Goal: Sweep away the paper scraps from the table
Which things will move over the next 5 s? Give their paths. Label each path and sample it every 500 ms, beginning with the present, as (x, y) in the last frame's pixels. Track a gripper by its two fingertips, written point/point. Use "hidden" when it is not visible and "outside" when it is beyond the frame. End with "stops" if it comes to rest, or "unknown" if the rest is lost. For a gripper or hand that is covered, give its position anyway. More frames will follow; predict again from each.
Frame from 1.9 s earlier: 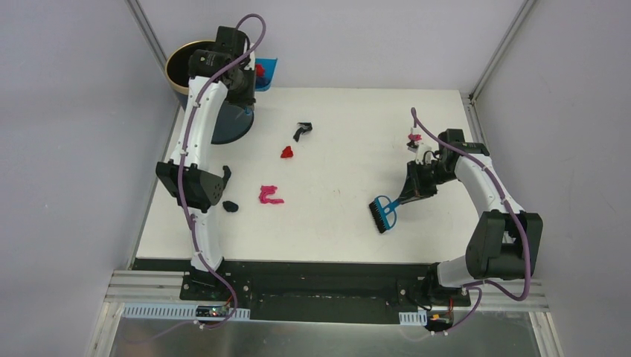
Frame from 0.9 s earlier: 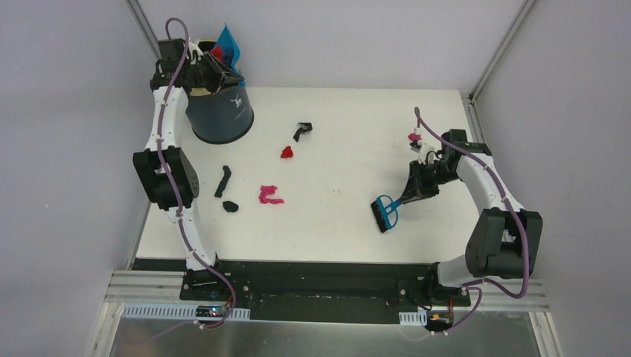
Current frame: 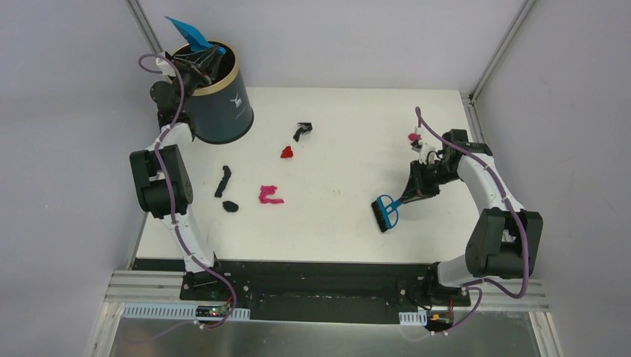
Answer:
blue dustpan: (193, 35) (206, 40) (228, 61) (296, 154) (331, 206) (338, 217) (340, 217) (340, 215) (340, 214) (337, 189) (323, 177)
blue hand brush: (386, 212) (386, 212) (387, 211) (391, 206) (394, 201) (395, 200) (395, 200) (395, 200) (393, 201) (398, 187) (441, 111)
robot's left gripper: (219, 48)/(217, 45) (225, 50)/(223, 48) (248, 65)/(248, 62) (304, 173)/(307, 174) (299, 225)/(301, 227) (308, 228)/(313, 235) (309, 225)/(315, 235) (308, 227)/(315, 237) (306, 234)/(310, 239) (305, 216)/(307, 219) (293, 205)/(296, 208)
robot's right gripper: (402, 200)/(402, 200) (402, 200)/(403, 200) (402, 200)/(403, 201) (405, 197)/(405, 197) (409, 192)/(410, 192) (411, 192)/(412, 192) (411, 192)/(411, 192) (411, 192)/(411, 192) (410, 192)/(410, 192) (413, 182)/(414, 182) (451, 102)/(451, 102)

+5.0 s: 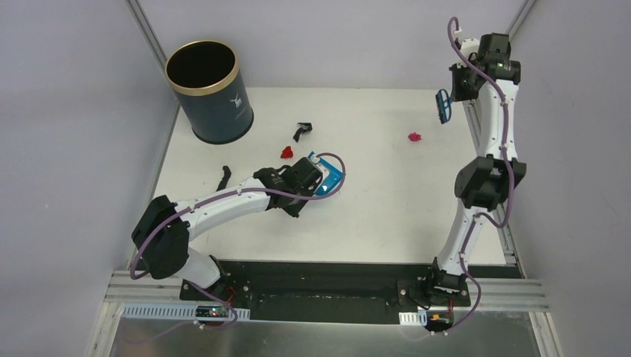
blue dustpan: (321, 177) (319, 175) (295, 156) (275, 143) stops
blue hand brush: (445, 105) (409, 133) (373, 123) (324, 113) (298, 121) (306, 132) (332, 138) (305, 141) (290, 151) (316, 166) (287, 184)
small red paper scrap: (287, 152) (287, 152) hidden (287, 152) (287, 152) (287, 152) (287, 152) hidden hidden (321, 168) (323, 168)
small pink paper scrap: (414, 137) (376, 148) (339, 156) (323, 158) (323, 158) (323, 158) (326, 163) (326, 165) (327, 165) (330, 166) (333, 165)
twisted black paper scrap: (303, 130) (303, 130) (303, 130) (303, 130) (303, 130) (310, 136) (334, 150) (341, 154) stops
robot's left gripper: (293, 206)/(296, 208) (292, 206)/(295, 208) (274, 188)/(278, 190) (259, 179)/(263, 180) stops
robot's right gripper: (453, 99)/(453, 99) (419, 131)/(420, 131) (397, 118)/(398, 118) (334, 105)/(334, 105) (308, 117)/(308, 117) (318, 130)/(319, 131) (354, 141)/(354, 141) (319, 127)/(320, 128) (303, 145)/(303, 145) (332, 158)/(332, 158) (305, 171)/(305, 171)

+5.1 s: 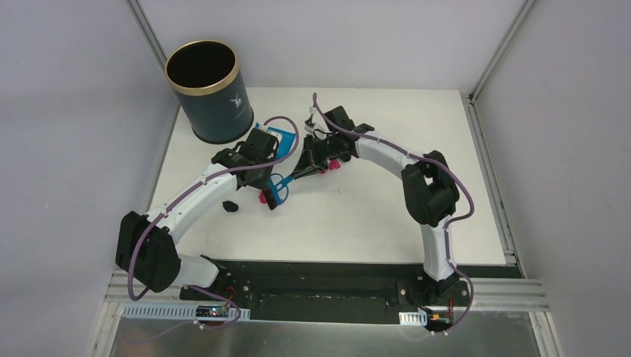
blue dustpan: (275, 145) (275, 145) (276, 145) (294, 158) (302, 176) (307, 193) (314, 191) (312, 191) (309, 196) (310, 190) (309, 188)
blue hand brush: (278, 189) (271, 202) (316, 184) (351, 143) (369, 134) (376, 136) (354, 151) (338, 167) (329, 186) (329, 183) (345, 148)
small red paper scrap: (323, 169) (323, 169) (322, 165) (328, 155) (329, 153) (329, 153) (329, 154) hidden hidden hidden hidden
curved pink paper strip: (268, 195) (271, 194) (315, 174) (325, 170) (328, 168) (329, 168) (329, 170) (322, 180) hidden hidden (306, 189)
twisted black paper scrap: (343, 156) hidden (339, 154) (347, 150) (350, 149) (351, 150) (346, 156) (332, 173) (317, 192) (315, 188) (312, 186)
robot's left gripper: (258, 181)/(262, 182) (259, 181)/(262, 182) (259, 181)/(263, 183) (272, 187)/(275, 189) (274, 211)/(277, 213) (280, 214)/(284, 216) (287, 211)/(290, 213) (283, 208)/(286, 210) (278, 214)/(281, 216) (283, 207)/(286, 210) (278, 205)/(281, 208)
robot's right gripper: (294, 176)/(294, 176) (287, 189)/(287, 189) (331, 173)/(331, 174) (361, 138)/(361, 138) (398, 122)/(399, 122) (374, 129)/(374, 128) (344, 150)/(344, 150) (334, 163)/(335, 163) (331, 174)/(332, 174) (338, 170)/(338, 169) (354, 134)/(354, 133)

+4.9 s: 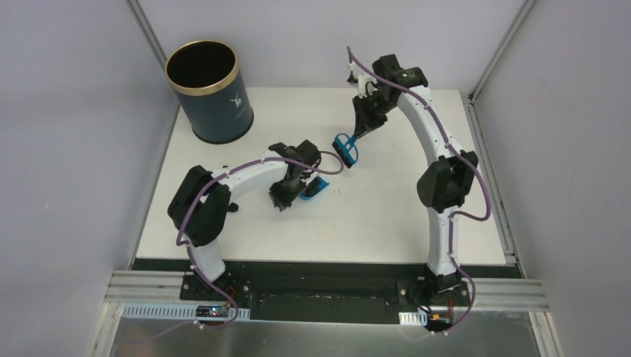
blue dustpan: (310, 188) (302, 185) (302, 188) (301, 188) (301, 183) (305, 174) (308, 164) (307, 156) (307, 129) (296, 110) (271, 86)
blue hand brush: (346, 149) (336, 142) (315, 153) (314, 168) (326, 170) (354, 162) (353, 202) (355, 212) stops
small red paper scrap: hidden (311, 159) (309, 161) (305, 170) (305, 172) (310, 161) (314, 146) (312, 139) (311, 111) (298, 93) (272, 71)
curved pink paper strip: (307, 189) (298, 185) (298, 188) (296, 190) (296, 185) (301, 176) (304, 166) (303, 159) (302, 133) (290, 115) (267, 91)
twisted black paper scrap: (314, 186) (304, 182) (304, 185) (303, 186) (303, 181) (306, 172) (309, 162) (308, 155) (308, 127) (296, 110) (273, 86)
robot's left gripper: (279, 206)/(282, 208) (274, 207)/(277, 208) (275, 212)/(278, 214) (272, 213)/(276, 215) (273, 203)/(277, 205) (277, 197)/(280, 199) (283, 191)/(287, 193) (279, 185)/(283, 187) (282, 161)/(286, 163) (271, 141)/(275, 143) (255, 124)/(260, 125)
robot's right gripper: (356, 137)/(357, 137) (340, 132)/(340, 132) (312, 148)/(312, 147) (316, 162)/(316, 162) (332, 157)/(332, 157) (368, 146)/(369, 145) (369, 190)/(369, 190) (373, 199)/(374, 199) stops

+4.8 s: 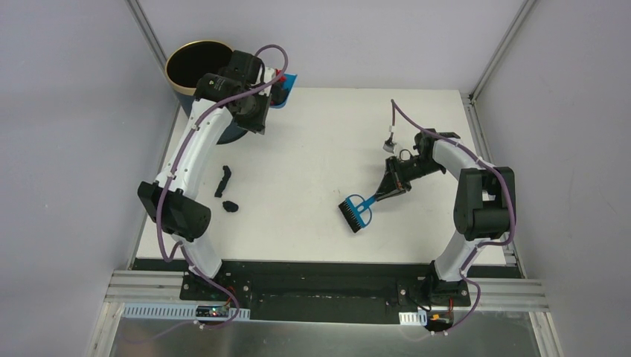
blue dustpan: (278, 92) (258, 75) (229, 52) (220, 44) (218, 43) (238, 68) (242, 117) (212, 148) (168, 147) stops
blue hand brush: (357, 212) (358, 213) (360, 215) (361, 216) (360, 215) (358, 213) (349, 210) (309, 208) (249, 206) (207, 211) (201, 218)
small red paper scrap: (279, 76) (257, 60) (223, 43) hidden hidden hidden hidden hidden hidden hidden hidden
curved pink paper strip: (273, 97) (254, 79) (229, 65) hidden hidden hidden hidden hidden hidden hidden hidden
twisted black paper scrap: (279, 92) (259, 75) (230, 55) hidden hidden hidden hidden hidden hidden hidden hidden
robot's left gripper: (259, 129)/(263, 130) (250, 113)/(254, 113) (241, 90)/(243, 88) (243, 74)/(243, 71) (241, 68)/(240, 65) (252, 92)/(254, 90) (248, 166)/(251, 166) (222, 187)/(226, 186) (197, 185)/(201, 183) stops
robot's right gripper: (375, 198)/(375, 198) (376, 198)/(377, 198) (378, 200)/(378, 200) (378, 200)/(379, 200) (378, 200)/(378, 201) (377, 199)/(377, 199) (374, 195)/(374, 195) (314, 184)/(314, 183) (262, 194)/(262, 193) (219, 195)/(220, 196) (214, 218)/(215, 218)

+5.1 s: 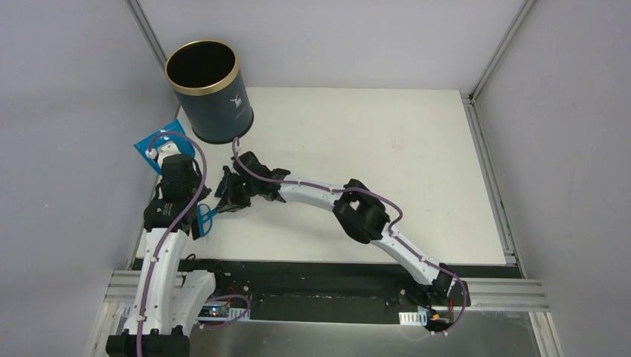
blue dustpan: (165, 148) (174, 145) (182, 144) (187, 144) (191, 146) (199, 144) (203, 144) (222, 147) (270, 157) (302, 195) (328, 220)
blue hand brush: (203, 220) (248, 191) (271, 170) (254, 160) (255, 174) (322, 175) (279, 184) (297, 184) (341, 158) (376, 136) (382, 141)
long black paper strip: (224, 180) (239, 170) (244, 168) (246, 168) (243, 171) (309, 174) (322, 184) (327, 181) (340, 170) stops
black paper wad: (231, 206) (254, 198) (310, 188) (334, 183) (334, 183) (335, 183) (340, 187) stops
robot's left gripper: (195, 187)/(199, 185) (202, 187)/(206, 185) (208, 186)/(212, 185) (211, 186)/(214, 185) (213, 188)/(217, 186) (217, 186)/(221, 185) (221, 186)/(225, 185) (229, 185)/(233, 184) (263, 196)/(267, 196) (277, 224)/(281, 225) (297, 242)/(300, 244)
robot's right gripper: (219, 210)/(220, 210) (263, 184)/(263, 184) (325, 163)/(326, 163) (270, 151)/(270, 151) (270, 165)/(271, 165) (335, 167)/(335, 168) (299, 172)/(299, 171) (313, 180)/(313, 180) (355, 155)/(356, 155) (387, 133)/(388, 132) (389, 137)/(390, 137)

